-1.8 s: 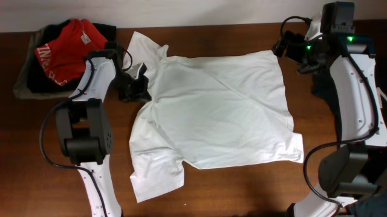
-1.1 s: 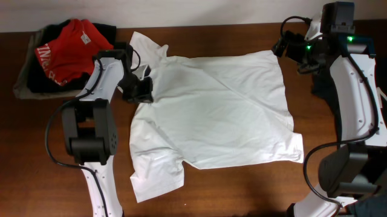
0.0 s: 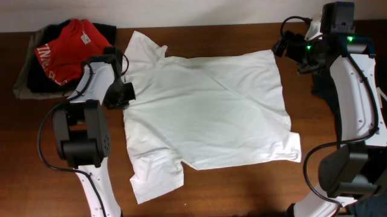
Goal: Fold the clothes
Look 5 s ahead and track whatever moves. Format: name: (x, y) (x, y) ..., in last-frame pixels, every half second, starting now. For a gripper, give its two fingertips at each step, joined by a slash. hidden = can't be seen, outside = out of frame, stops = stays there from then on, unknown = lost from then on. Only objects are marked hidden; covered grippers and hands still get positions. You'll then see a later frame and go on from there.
white t-shirt: (204, 114) (179, 116) stops
robot's left gripper: (126, 107)/(126, 107) (101, 109)/(101, 108) (107, 87)/(130, 81) (114, 86)/(141, 77) (115, 82)/(148, 74) (119, 86)/(155, 80) (115, 108)/(153, 102) (120, 135)/(154, 128) (129, 162)/(159, 156) (148, 171)/(177, 172) (148, 174)/(173, 176)
robot's right gripper: (273, 49)/(297, 61) (273, 49)/(297, 61) (273, 49)/(297, 61) (271, 48)/(295, 61) (269, 77)/(295, 91) (286, 99)/(318, 113) (283, 112)/(315, 124) (262, 122)/(287, 133) (261, 118)/(285, 128) (260, 116)/(284, 127) (261, 115)/(284, 125)

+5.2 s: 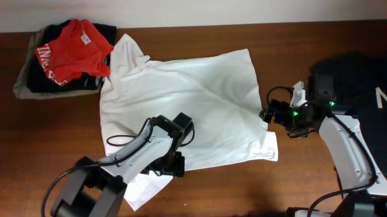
white t-shirt: (179, 116) (179, 116) (179, 116) (179, 116) (179, 116) (179, 116) (179, 116) (184, 116) (189, 115) (195, 115) (196, 110)
robot's left gripper: (149, 172)/(174, 174) (147, 180)/(171, 180) (153, 180)/(168, 180) (159, 182)/(159, 182) (159, 182)/(159, 182) (160, 181)/(160, 181) (160, 181)/(160, 181) (160, 181)/(160, 181) (157, 183)/(157, 183) (156, 179)/(156, 179) (158, 178)/(158, 178)
robot's right gripper: (261, 114)/(285, 125) (261, 114)/(285, 124) (262, 118)/(286, 129) (263, 134)/(289, 145) (267, 144)/(293, 157) (268, 149)/(287, 160) (269, 156)/(281, 162) (270, 155)/(278, 160) (274, 158)/(275, 158) (299, 155)/(299, 155) (312, 151)/(312, 151)

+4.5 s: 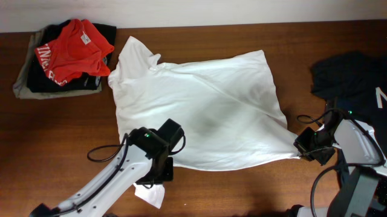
white t-shirt: (195, 115) (196, 110) (197, 105) (197, 102) stops
robot's left gripper: (156, 179)/(156, 179) (158, 178)/(158, 178) (154, 141)/(154, 141) (153, 134)/(153, 134) (145, 124)/(145, 124) (147, 126)/(147, 126) (122, 130)/(149, 124) (132, 128)/(162, 127) (151, 127)/(177, 135) (156, 128)/(179, 142) (160, 128)/(176, 137)
robot's right gripper: (299, 155)/(299, 155) (312, 151)/(312, 151) (310, 145)/(311, 145) (303, 122)/(303, 122) (298, 107)/(298, 108) (290, 93)/(291, 93) (279, 84)/(296, 102) (275, 86)/(292, 105) stops

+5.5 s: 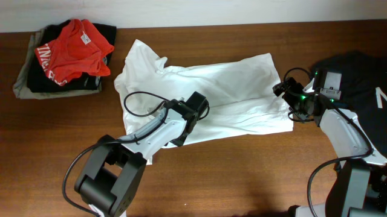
white t-shirt: (196, 101) (196, 101) (196, 101) (196, 101) (196, 101) (189, 101) (187, 102) stops
robot's left gripper: (156, 127)/(171, 135) (161, 129)/(175, 137) (162, 133)/(171, 138) (161, 136)/(167, 139) (160, 136)/(161, 137) (146, 134)/(146, 134) (142, 131)/(145, 131) (137, 125)/(137, 125) (111, 125)/(111, 125) (85, 123)/(100, 119) (93, 118)/(112, 111)
robot's right gripper: (274, 88)/(290, 106) (274, 88)/(290, 106) (274, 88)/(290, 106) (274, 88)/(290, 106) (274, 88)/(291, 106) (274, 88)/(291, 106) (274, 88)/(291, 106) (274, 88)/(291, 106) (274, 88)/(291, 107) (274, 88)/(291, 107) (267, 103)/(286, 118)

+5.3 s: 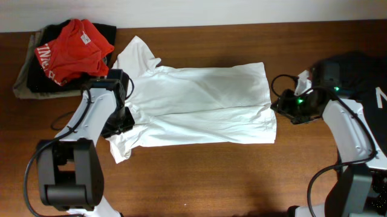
white t-shirt: (184, 103) (185, 103) (186, 103) (186, 104) (197, 105) (201, 105) (201, 105) (200, 107) (196, 110) (194, 112) (193, 113)
robot's left gripper: (110, 136)/(122, 132) (118, 139)/(123, 137) (126, 135)/(126, 135) (122, 140)/(122, 140) (116, 141)/(116, 141) (122, 135)/(122, 135) (145, 153)/(145, 153) (135, 166)/(135, 166) (124, 172)/(124, 172) (117, 150)/(117, 150) (134, 129)/(134, 129)
robot's right gripper: (271, 107)/(277, 110) (252, 123)/(252, 123) (255, 131)/(255, 131) (260, 131)/(260, 131) (277, 131)/(277, 131) (280, 125)/(280, 125) (280, 126)/(280, 126) (280, 126)/(280, 126) (282, 120)/(282, 120) (282, 119)/(283, 119) (269, 120)/(269, 120)

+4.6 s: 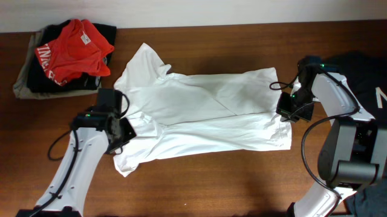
white t-shirt: (193, 113) (193, 113) (193, 113) (190, 113) (182, 113) (179, 113) (179, 113) (179, 113) (178, 113) (180, 118) (182, 119)
robot's left gripper: (122, 139)/(122, 139) (135, 129)/(135, 129) (128, 124)/(128, 124) (127, 124)/(127, 124) (114, 124)/(114, 124) (111, 125)/(111, 125) (111, 125)/(111, 125) (111, 125)/(111, 125) (110, 127)/(110, 127) (100, 142)/(100, 142) (90, 131)/(90, 131)
robot's right gripper: (281, 120)/(281, 120) (266, 120)/(266, 120) (268, 128)/(268, 128) (267, 129)/(267, 129) (276, 129)/(276, 129) (272, 129)/(272, 129) (274, 117)/(274, 117) (256, 128)/(256, 128) (255, 127)/(255, 127) (264, 128)/(264, 128) (277, 114)/(277, 114)

